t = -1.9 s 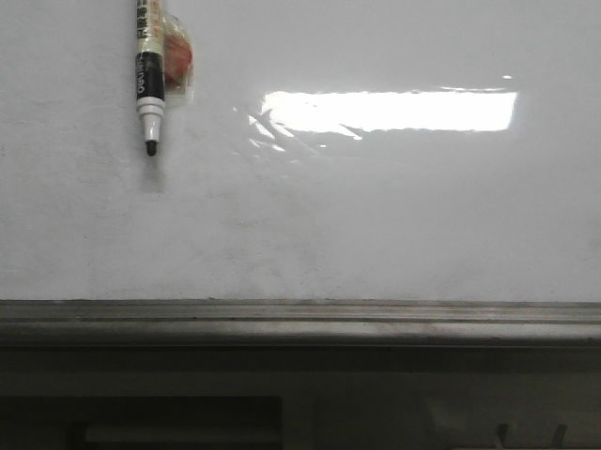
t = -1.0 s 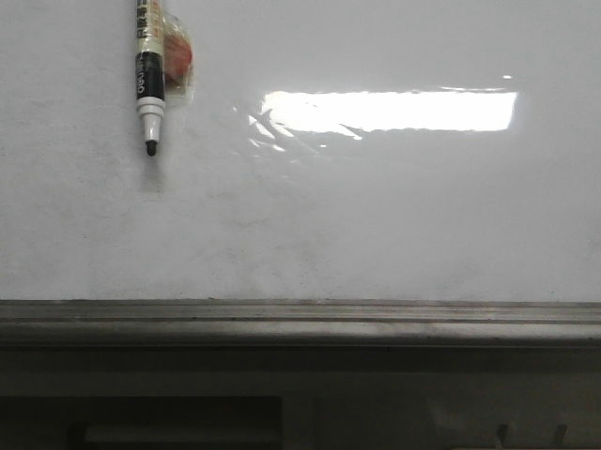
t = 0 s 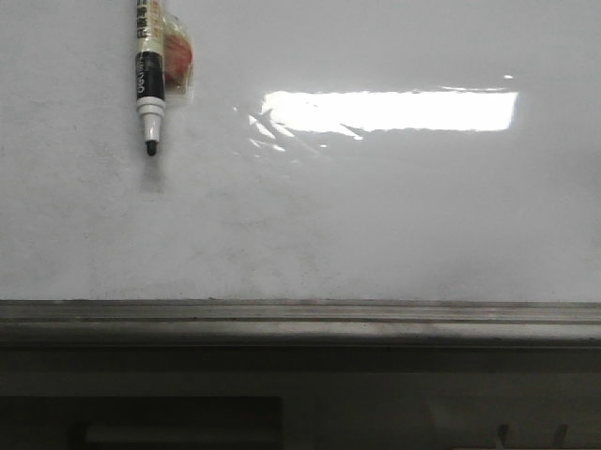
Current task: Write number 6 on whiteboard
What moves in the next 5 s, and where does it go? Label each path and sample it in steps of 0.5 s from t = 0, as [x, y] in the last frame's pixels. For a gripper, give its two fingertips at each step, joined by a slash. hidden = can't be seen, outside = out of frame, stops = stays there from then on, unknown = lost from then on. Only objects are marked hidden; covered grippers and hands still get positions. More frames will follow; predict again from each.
black marker with taped red magnet: [158, 67] [158, 67] [158, 67] [158, 67] [158, 70] [145, 54] [180, 60] [248, 61] [275, 45] [275, 30] [274, 14]
left gripper: outside outside outside [191, 42]/[108, 75] [181, 70]/[139, 84] [166, 57]/[146, 61] [190, 83]/[169, 78] [253, 94]/[230, 86] outside outside outside

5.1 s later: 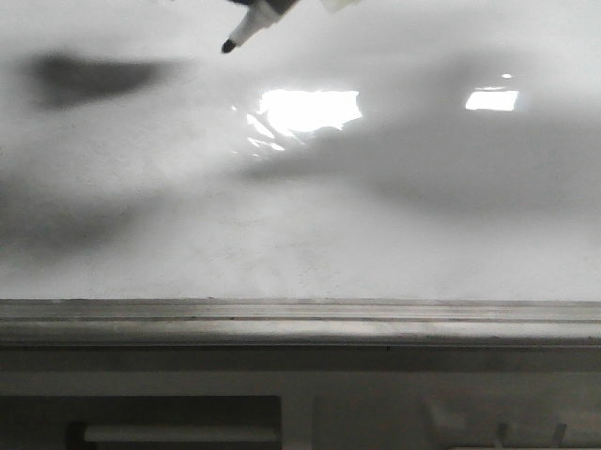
black marker with taped red magnet: [274, 11] [403, 9] [399, 5] [507, 98] [399, 90] [427, 56] [443, 37] [443, 39] [434, 35] [432, 34] [427, 40]
right gripper: outside outside outside [547, 53]/[568, 64] [430, 44]/[453, 58] outside outside outside outside outside outside

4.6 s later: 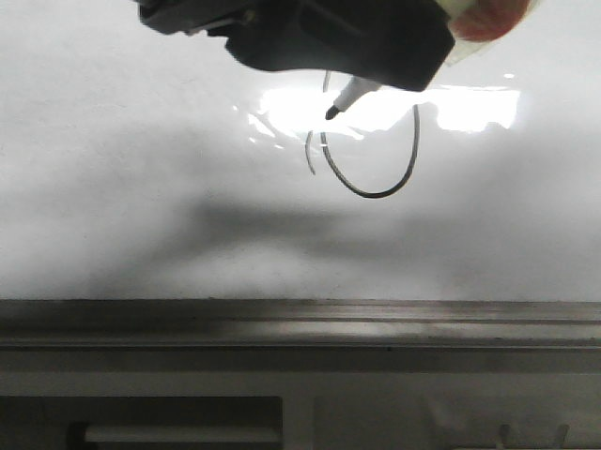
black marker with taped red magnet: [432, 34] [426, 42] [313, 26] [191, 36] [175, 77] [177, 77] [173, 72] stops
left gripper: [437, 66]/[404, 56] [431, 75]/[398, 65] [427, 81]/[394, 70] outside [193, 101]/[170, 108] [201, 88]/[161, 102] [216, 26]/[111, 67] outside outside outside outside

